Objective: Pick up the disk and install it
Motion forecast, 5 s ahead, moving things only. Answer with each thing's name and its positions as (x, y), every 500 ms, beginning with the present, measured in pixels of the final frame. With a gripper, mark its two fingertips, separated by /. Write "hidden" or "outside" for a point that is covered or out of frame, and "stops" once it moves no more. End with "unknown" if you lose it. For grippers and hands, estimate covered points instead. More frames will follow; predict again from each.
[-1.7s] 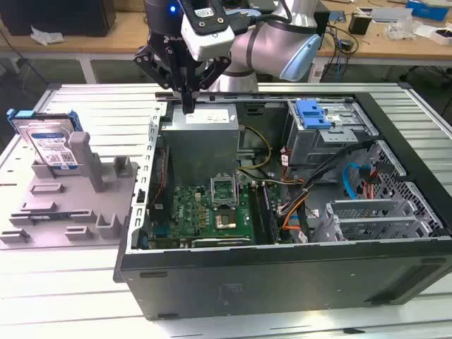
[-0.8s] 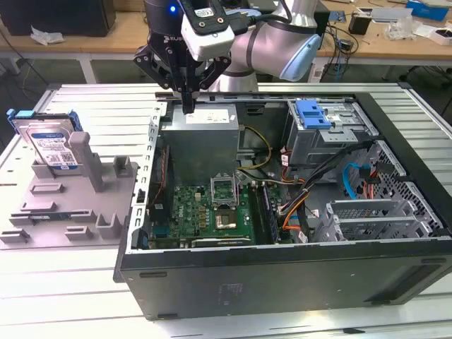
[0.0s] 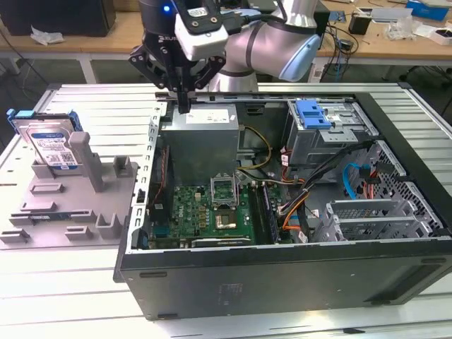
gripper: (185, 112)/(184, 112) (169, 111)/(169, 111) (159, 110)/(159, 110) (148, 109)/(147, 109) (136, 107)/(136, 107) (127, 107)/(127, 107) (115, 106)/(115, 106) (107, 105)/(106, 105) (98, 104)/(97, 104) (89, 103)/(88, 103) (81, 101)/(81, 101)

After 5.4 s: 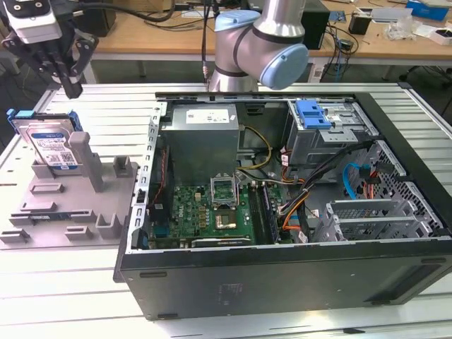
gripper: (74, 98)/(73, 98) (67, 96)/(67, 96) (57, 93)/(57, 93) (50, 91)/(50, 91) (42, 89)/(42, 89) (35, 88)/(35, 88) (25, 87)/(24, 87) stops

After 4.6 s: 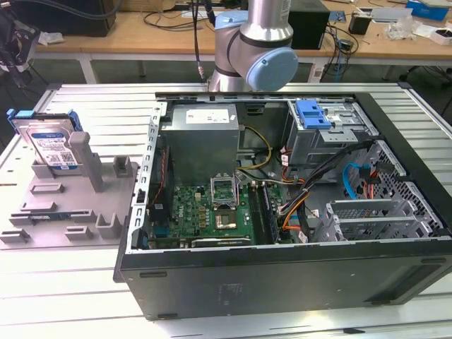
gripper: (25, 87)/(24, 87) (25, 87)/(24, 87) (25, 87)/(24, 87) (24, 87)/(24, 87) (24, 87)/(24, 87) (23, 87)/(23, 87) (29, 86)/(14, 88) (32, 85)/(7, 89) stops

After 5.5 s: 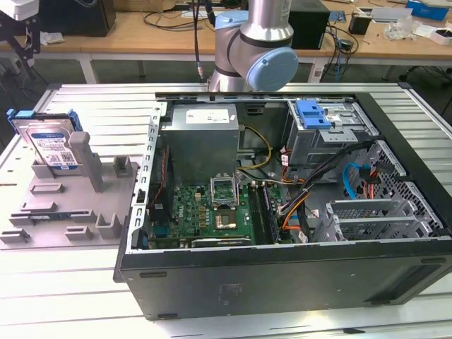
gripper: (30, 83)/(6, 91) (29, 83)/(6, 92) (28, 83)/(6, 93) (26, 83)/(7, 94) (25, 83)/(7, 94) (24, 84)/(8, 95) (23, 85)/(8, 96) (23, 85)/(10, 97) stops

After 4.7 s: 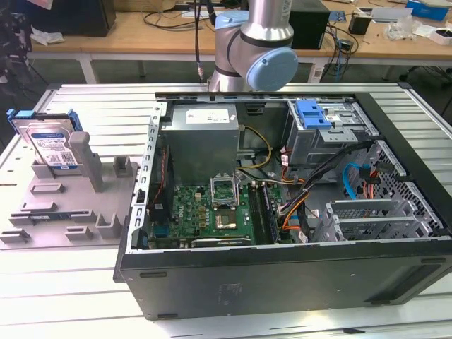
gripper: (25, 86)/(13, 98) (26, 86)/(14, 98) (27, 87)/(14, 98) (26, 88)/(14, 99) (26, 89)/(15, 101) (26, 91)/(15, 102) (26, 93)/(15, 104) (26, 94)/(15, 106) (26, 97)/(16, 109) (25, 99)/(16, 111) (25, 103)/(16, 115)

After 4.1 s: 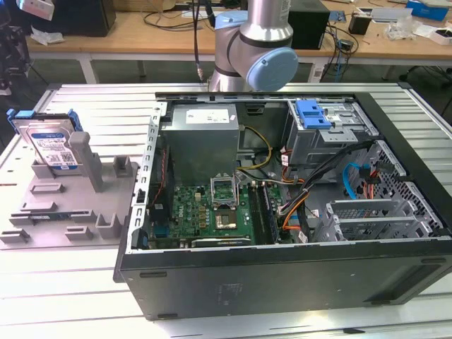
gripper: (26, 97)/(16, 109) (25, 100)/(16, 112) (26, 103)/(17, 116) (30, 106)/(21, 118) (31, 108)/(22, 120) (32, 110)/(23, 122) (32, 112)/(23, 124) (33, 114)/(24, 127) (34, 116)/(25, 128) (34, 118)/(26, 130) (35, 120)/(27, 132)

